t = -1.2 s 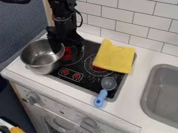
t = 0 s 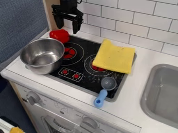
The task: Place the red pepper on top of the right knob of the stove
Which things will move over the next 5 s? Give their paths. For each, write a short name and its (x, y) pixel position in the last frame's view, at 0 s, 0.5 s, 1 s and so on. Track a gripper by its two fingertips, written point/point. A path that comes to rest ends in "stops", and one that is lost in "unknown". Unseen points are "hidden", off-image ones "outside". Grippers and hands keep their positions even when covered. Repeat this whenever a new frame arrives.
red pepper: (60, 36) (60, 36) (60, 36) (62, 39) (72, 33) (78, 36) (74, 57) (71, 74) (73, 75) (75, 76) (78, 77)
black robot gripper: (60, 28)/(75, 34) (58, 30)/(72, 36) (56, 31)/(70, 37) (58, 36)/(71, 41) (68, 29)/(81, 33) (72, 34)/(87, 39) (66, 55)/(85, 62) (62, 73)/(83, 81) (65, 73)/(86, 81) (67, 74)/(88, 81) (70, 74)/(90, 81)

